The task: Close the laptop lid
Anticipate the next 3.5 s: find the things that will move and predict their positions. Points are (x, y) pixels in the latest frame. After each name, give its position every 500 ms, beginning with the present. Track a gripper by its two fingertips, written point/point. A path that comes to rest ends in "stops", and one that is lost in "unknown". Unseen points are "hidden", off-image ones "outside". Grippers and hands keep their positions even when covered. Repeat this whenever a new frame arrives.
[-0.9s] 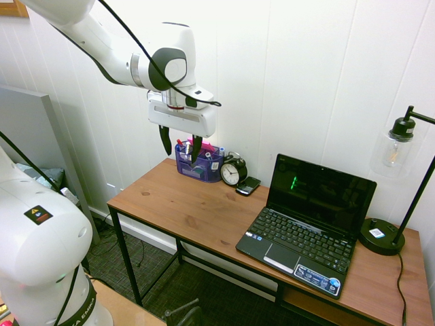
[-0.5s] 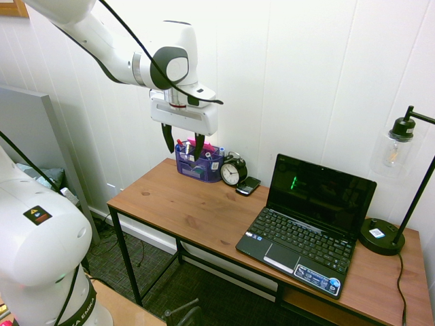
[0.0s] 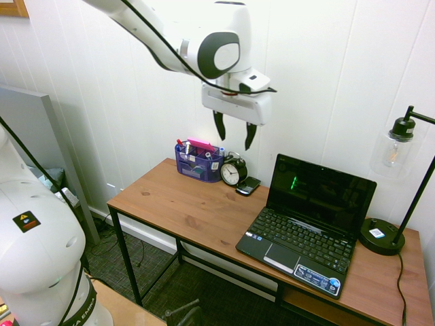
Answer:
black laptop: (307, 225) (307, 225) (307, 225) (307, 225) (307, 225) (307, 227) (304, 232) (302, 238)
gripper: (252, 147)/(230, 138) (302, 146)/(279, 135) (318, 144)/(299, 134) (319, 154)/(309, 149) (314, 164)/(313, 163) (310, 178)/(310, 178) (309, 187)/(309, 187) (294, 210)/(294, 210)

